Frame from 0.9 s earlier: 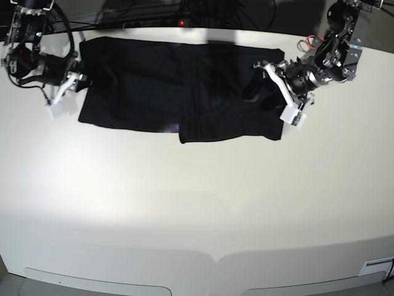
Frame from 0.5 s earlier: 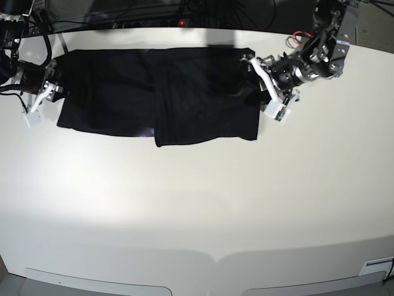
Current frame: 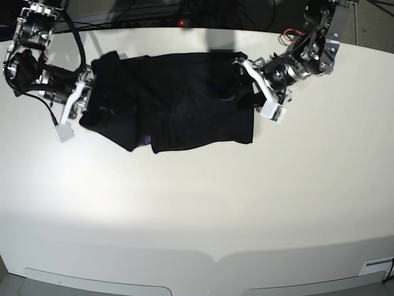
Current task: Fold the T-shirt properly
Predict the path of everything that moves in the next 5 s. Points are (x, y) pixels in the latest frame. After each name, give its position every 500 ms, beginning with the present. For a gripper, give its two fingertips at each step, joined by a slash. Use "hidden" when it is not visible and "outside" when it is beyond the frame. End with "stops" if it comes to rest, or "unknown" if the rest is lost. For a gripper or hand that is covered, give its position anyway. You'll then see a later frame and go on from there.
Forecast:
black T-shirt with sun print: (171, 101) (197, 103) (211, 104) (225, 101) (238, 99) (240, 99) (240, 99) (240, 99) (250, 110) (259, 120) (261, 120)
robot's left gripper: (233, 96)/(219, 85) (230, 94)/(216, 84) (231, 95)/(217, 84) (250, 89)/(236, 75) (295, 112)/(279, 98) (330, 129)/(311, 120) (256, 99)/(256, 99) (236, 85)/(236, 85) (263, 131)/(263, 131) (294, 159)/(294, 159) (278, 101)/(278, 101)
robot's right gripper: (124, 119)/(123, 120) (225, 133)/(223, 135) (252, 113)/(250, 115) (260, 108)/(253, 116) (268, 110)/(262, 118) (209, 152)/(203, 156) (167, 149)/(163, 152) (164, 151)/(160, 154) (164, 151)/(160, 153) (167, 147)/(163, 150) (195, 158)/(195, 158)

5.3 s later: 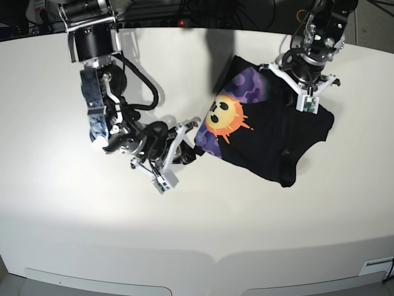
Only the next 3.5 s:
black T-shirt with sun print: (263, 121) (255, 126) (248, 131) (241, 136) stops
robot's left gripper: (278, 96)/(278, 96) (284, 114)/(284, 114) (282, 145)/(282, 145) (268, 160)/(268, 160) (293, 108)/(293, 108) (311, 28)/(311, 28) outside outside
robot's right gripper: (199, 165)/(199, 165) (210, 152)/(210, 152) (217, 126)/(217, 126) (183, 149)/(183, 149) (108, 120)/(108, 120) (96, 28)/(96, 28) outside (104, 3)/(104, 3)

